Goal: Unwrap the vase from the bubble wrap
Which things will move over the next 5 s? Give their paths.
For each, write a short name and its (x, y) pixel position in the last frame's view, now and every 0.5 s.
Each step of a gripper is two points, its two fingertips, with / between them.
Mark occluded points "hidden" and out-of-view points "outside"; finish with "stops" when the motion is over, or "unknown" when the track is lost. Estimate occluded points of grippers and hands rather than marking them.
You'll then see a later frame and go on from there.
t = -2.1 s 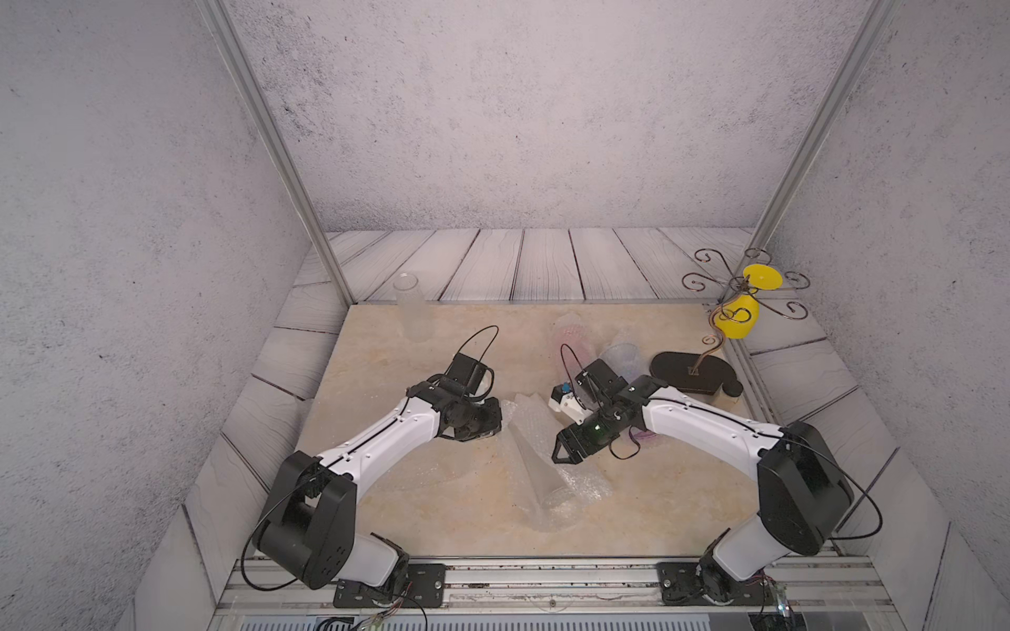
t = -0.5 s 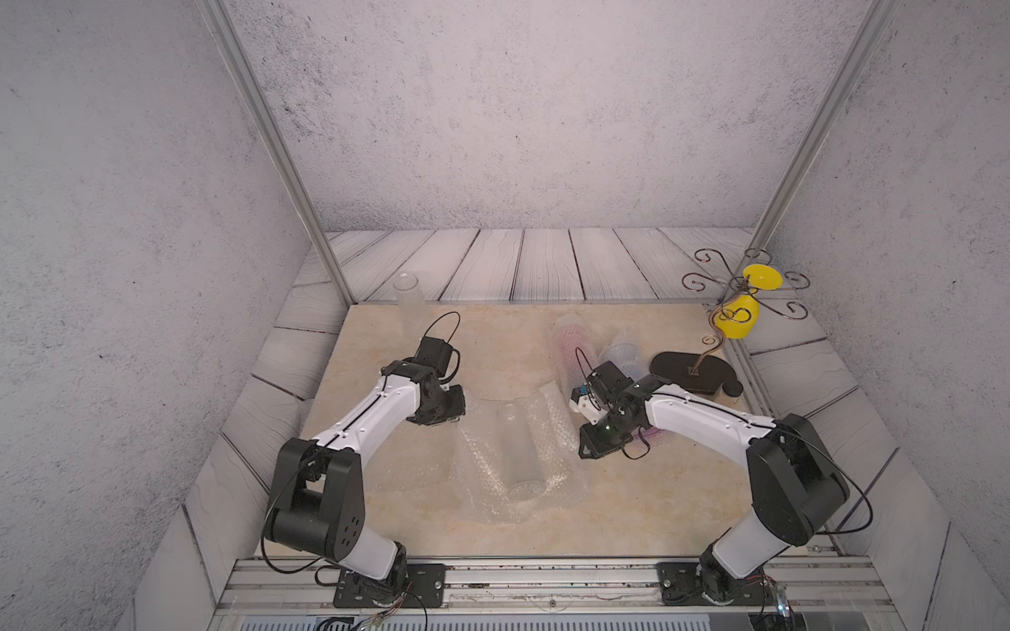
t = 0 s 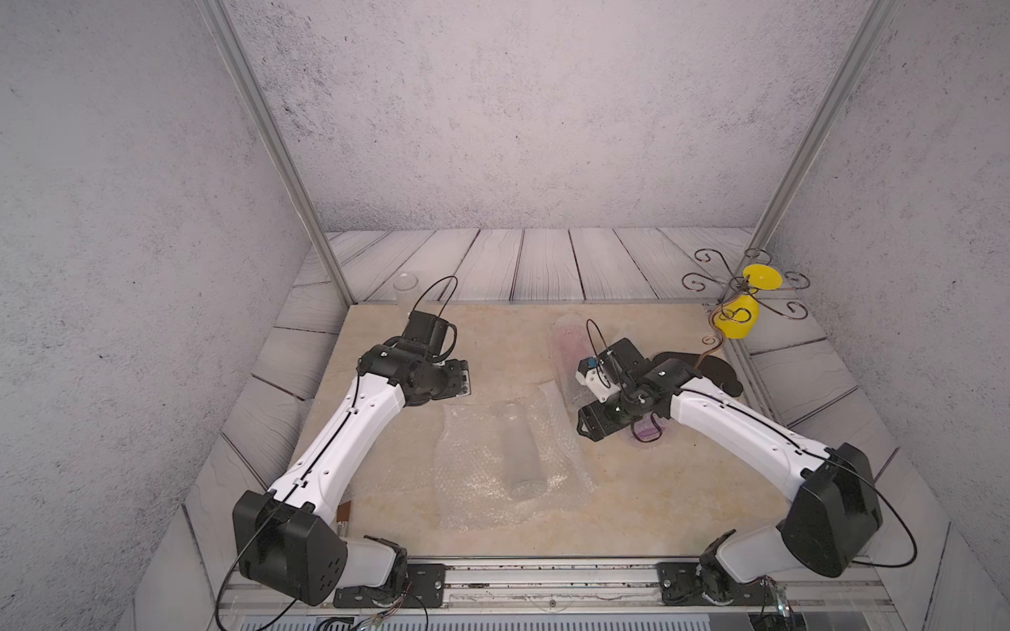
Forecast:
clear glass vase: (518, 450) (518, 450) (518, 450) (518, 450) (519, 450) (521, 449) (518, 439) (508, 415) (494, 376) (473, 315) (462, 304)
robot's left gripper: (435, 390)/(468, 384) (480, 414)/(511, 407) (496, 419)/(528, 411) (498, 423)/(528, 415) (500, 423)/(530, 416) (508, 428)/(533, 423) (507, 416)/(534, 412) (500, 396)/(530, 396) (477, 327)/(506, 329) (457, 273)/(482, 273) (452, 278)/(475, 278)

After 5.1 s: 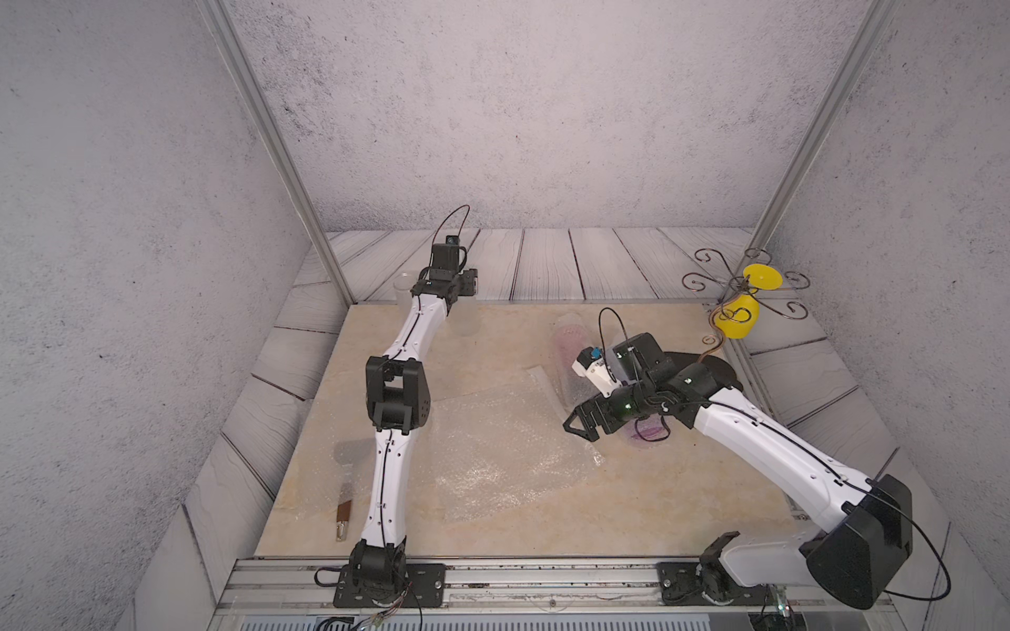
bubble wrap sheet: (511, 445) (511, 445) (511, 445) (511, 445) (511, 445) (511, 445) (511, 445) (510, 443) (494, 432) (438, 425) (398, 433)
robot's left gripper: (450, 277)/(473, 277) (443, 280)/(474, 280) (435, 267)/(470, 267) (414, 302)/(451, 298) (429, 450)/(465, 440) (439, 495)/(473, 484) (441, 508)/(470, 499) (456, 501)/(457, 501) (429, 456)/(430, 456) (365, 420)/(366, 420) (308, 441)/(309, 440)
robot's right gripper: (565, 427)/(593, 408) (565, 425)/(593, 407) (564, 424)/(593, 405) (575, 412)/(609, 394) (580, 427)/(614, 411) (579, 428)/(612, 412) (578, 427)/(611, 411) (577, 426)/(611, 410) (573, 410)/(606, 393) stops

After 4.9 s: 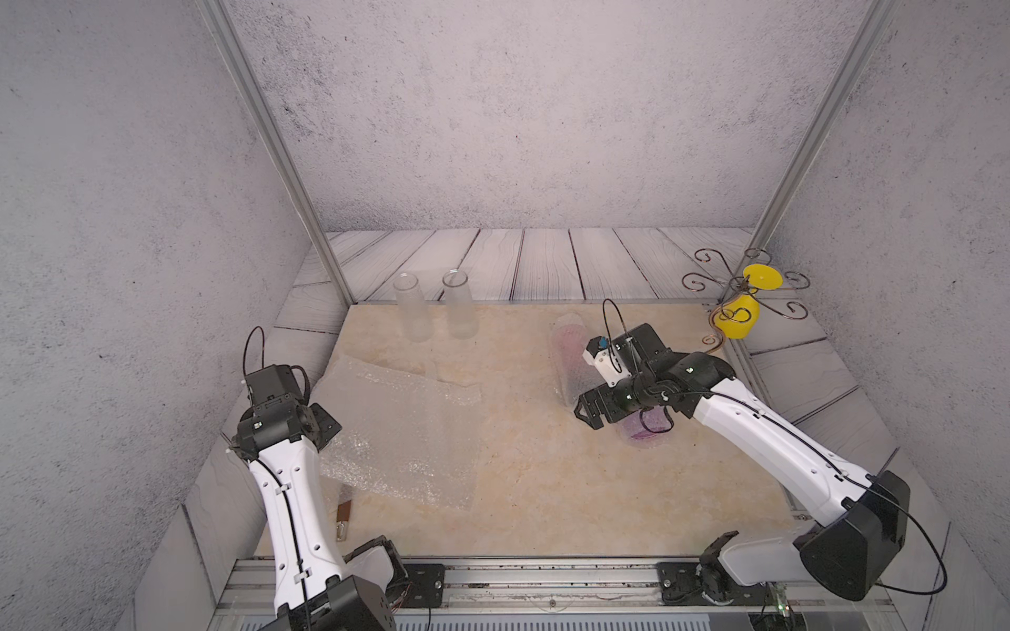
bubble wrap sheet: (399, 432) (393, 437) (405, 441) (420, 443) (430, 443) (439, 443) stops
red and grey glass vase: (578, 361) (578, 361) (578, 361) (578, 362) (578, 362) (578, 363) (574, 385) (576, 404) stops
bubble wrap sheet: (578, 363) (578, 363) (578, 363) (578, 363) (578, 364) (578, 364) (574, 386) (574, 405) stops
robot's left gripper: (314, 442)/(315, 441) (289, 451)/(300, 442) (277, 451)/(308, 426) (383, 401)/(413, 389) (455, 399)/(482, 390) (463, 404)/(487, 394) (474, 424)/(496, 419) (515, 449)/(538, 452) (543, 442)/(565, 447) stops
robot's right gripper: (577, 413)/(611, 396) (579, 417)/(613, 400) (581, 408)/(616, 392) (583, 405)/(620, 390) (585, 406)/(616, 394) (595, 400)/(603, 397) (588, 416)/(589, 416) (584, 448)/(585, 448) stops

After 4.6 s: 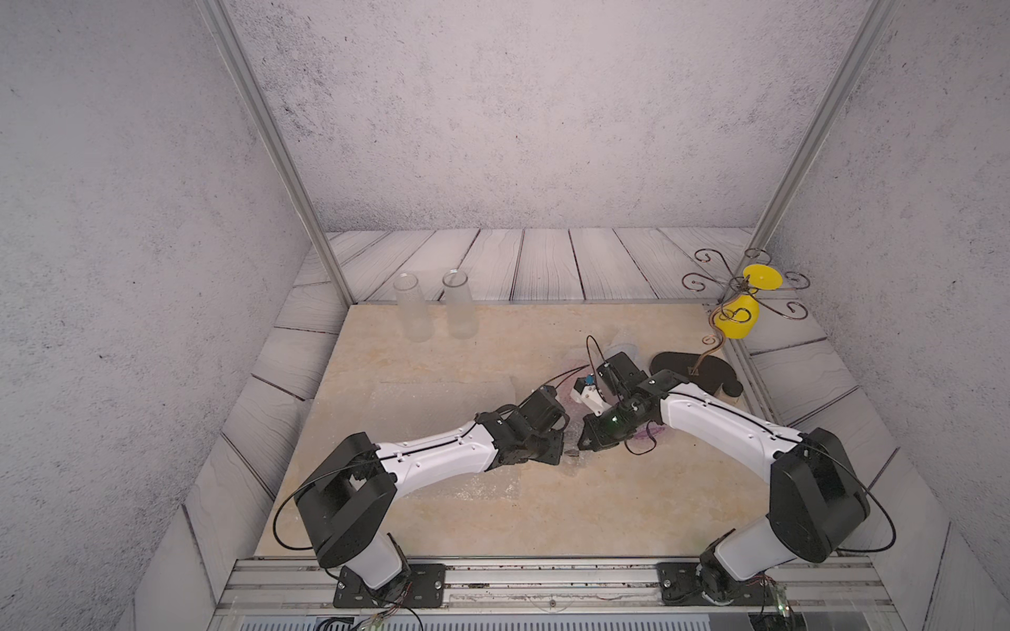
red and grey glass vase: (578, 407) (577, 407) (577, 407) (576, 407) (577, 408) (579, 410) (580, 410) (570, 420) (554, 437) (546, 446) (546, 446)
bubble wrap sheet: (578, 409) (577, 409) (577, 409) (576, 409) (577, 410) (579, 411) (580, 412) (570, 421) (555, 439) (547, 448) (546, 448)
robot's left gripper: (548, 443)/(561, 446) (550, 445)/(562, 448) (551, 447)/(551, 448) (530, 458)/(530, 458) (538, 433)/(561, 436) (527, 427)/(546, 424) (548, 430)/(562, 428) (540, 443)/(541, 443) (522, 460)/(522, 460) (512, 472)/(523, 473) (484, 426)/(502, 422)
robot's right gripper: (579, 447)/(580, 447) (579, 446)/(580, 446) (578, 446)/(579, 446) (585, 446)/(585, 446) (588, 451)/(589, 450) (597, 456)/(598, 456) (600, 457)/(601, 457) (607, 463)/(609, 462) (600, 465)/(620, 459) (564, 424)/(590, 419) (543, 410)/(569, 407)

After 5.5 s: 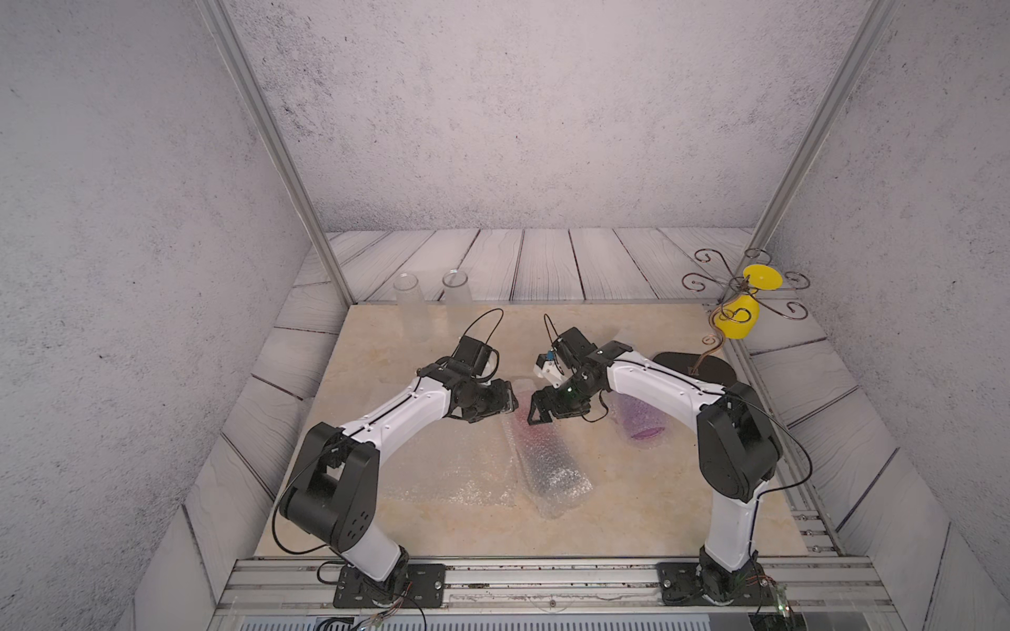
robot's left gripper: (493, 411)/(517, 404) (504, 408)/(511, 406) (494, 417)/(511, 412) (495, 418)/(496, 418) (479, 422)/(480, 421) (486, 420)/(487, 419) (487, 426)/(487, 426) (485, 429)/(485, 429) (476, 442)/(477, 442) (475, 446)/(476, 446) (475, 451)/(475, 451)
robot's right gripper: (529, 421)/(555, 416) (534, 422)/(554, 417) (533, 422)/(546, 419) (536, 418)/(537, 418) (557, 434)/(561, 433) (552, 425)/(578, 413) (537, 449)/(559, 435) (543, 440)/(546, 438) (583, 437)/(584, 436) (589, 415)/(605, 412) (553, 405)/(583, 385)

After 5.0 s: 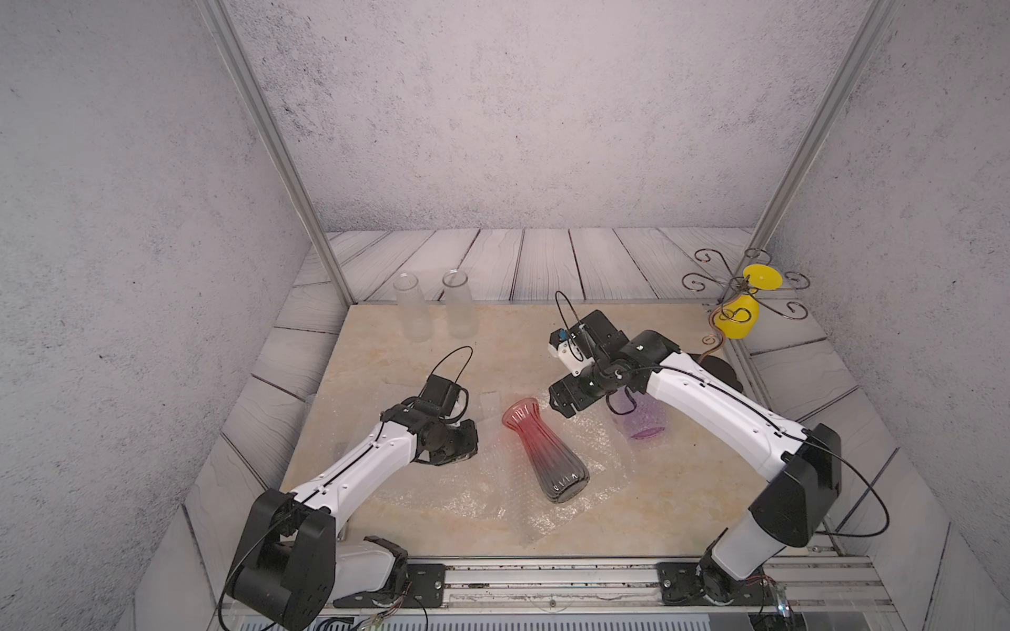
red and grey glass vase: (546, 451) (548, 451) (550, 451) (556, 453) (560, 450) (559, 430) (549, 372) (537, 324) (527, 306) stops
bubble wrap sheet: (559, 462) (559, 462) (559, 463) (561, 466) (561, 469) (559, 470) (552, 468) (545, 467) stops
robot's left gripper: (475, 451)/(475, 451) (480, 459)/(480, 458) (487, 451)/(488, 451) (487, 458)/(488, 457) (485, 463)/(485, 463) (483, 468)/(484, 468) (471, 458)/(491, 448) (441, 453)/(474, 442) (435, 448)/(467, 439) (441, 455)/(472, 442) (450, 456)/(479, 441)
robot's right gripper: (553, 405)/(583, 385) (522, 424)/(553, 402) (522, 442)/(549, 422) (525, 444)/(547, 429) (532, 445)/(553, 428) (527, 426)/(546, 409) (529, 333)/(550, 322) (511, 316)/(531, 308) (508, 288)/(527, 280) stops

